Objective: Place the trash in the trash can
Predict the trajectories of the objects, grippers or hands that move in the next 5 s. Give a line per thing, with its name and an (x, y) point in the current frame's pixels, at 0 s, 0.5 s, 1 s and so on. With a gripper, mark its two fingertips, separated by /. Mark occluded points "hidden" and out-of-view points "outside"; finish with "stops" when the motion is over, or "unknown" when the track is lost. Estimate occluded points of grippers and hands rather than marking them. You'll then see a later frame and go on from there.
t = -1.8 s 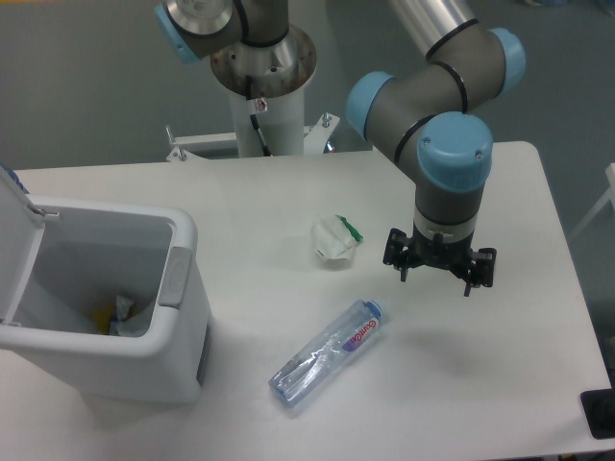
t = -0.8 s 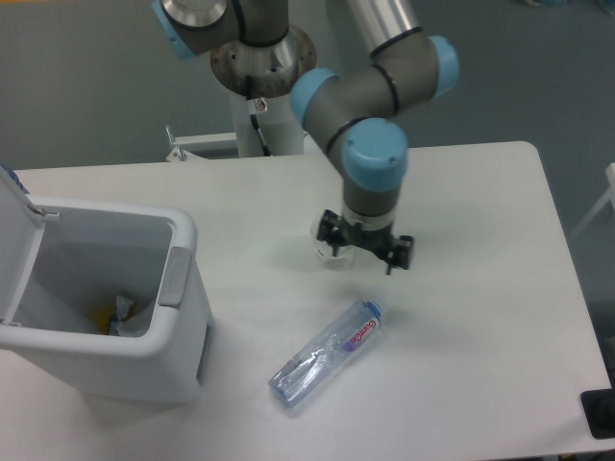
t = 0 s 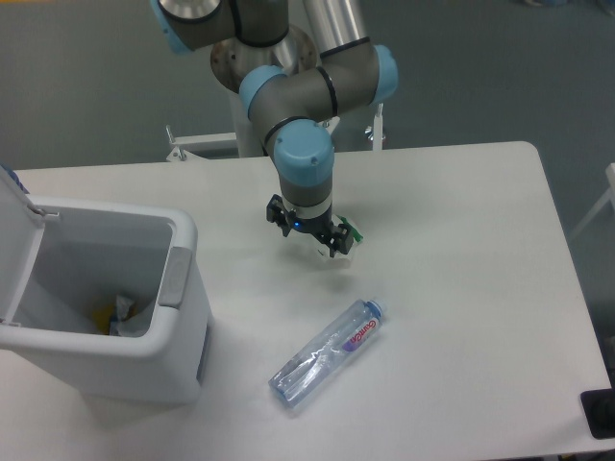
white and green crumpled wrapper: (335, 239) (338, 243) (341, 248) (344, 259) (334, 268) (271, 263) (183, 252) (156, 284) (138, 305) stops
gripper: (333, 251)/(290, 233) (318, 246)/(311, 243) (326, 245)/(326, 245) (330, 253)/(330, 253) (329, 255)/(329, 255) (280, 247)/(280, 247) (166, 227)/(166, 227) (115, 229)/(63, 199) (137, 247)/(63, 202) (290, 300)/(218, 267) (366, 374)/(298, 352)

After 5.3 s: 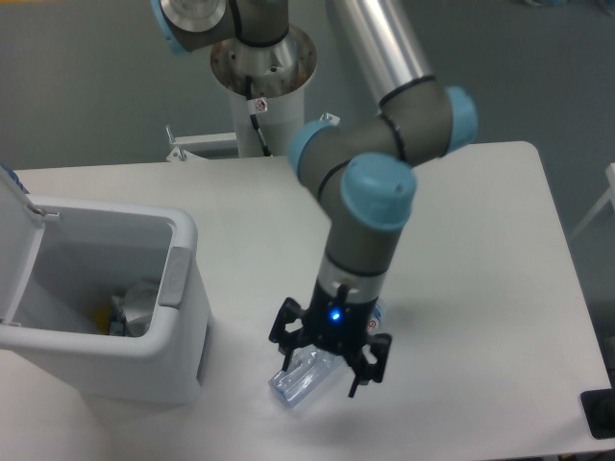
clear plastic bottle: (326, 354) (326, 354) (326, 354) (326, 354) (325, 355) (324, 356) (328, 379) (331, 374) (274, 344) (170, 308) (74, 276)
gripper: (352, 391)/(292, 367) (327, 397)/(274, 371) (318, 403)/(270, 374) (311, 407)/(268, 377) (309, 404)/(278, 382) (301, 402)/(281, 387) (312, 431)/(287, 415) (340, 406)/(304, 387) (312, 371)/(274, 344) (199, 315)/(160, 281) (66, 294)/(35, 260)

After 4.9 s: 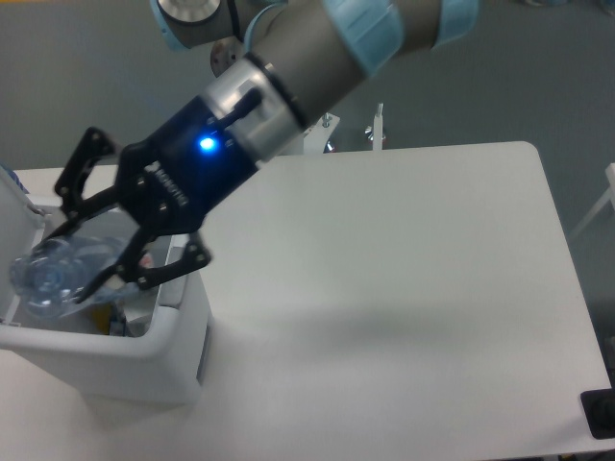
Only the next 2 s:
clear plastic bottle: (77, 276) (62, 278) (75, 284) (88, 290) (88, 290)
gripper: (77, 289)/(45, 255) (72, 307)/(22, 251) (164, 313)/(99, 249) (383, 322)/(303, 284) (448, 321)/(373, 300)

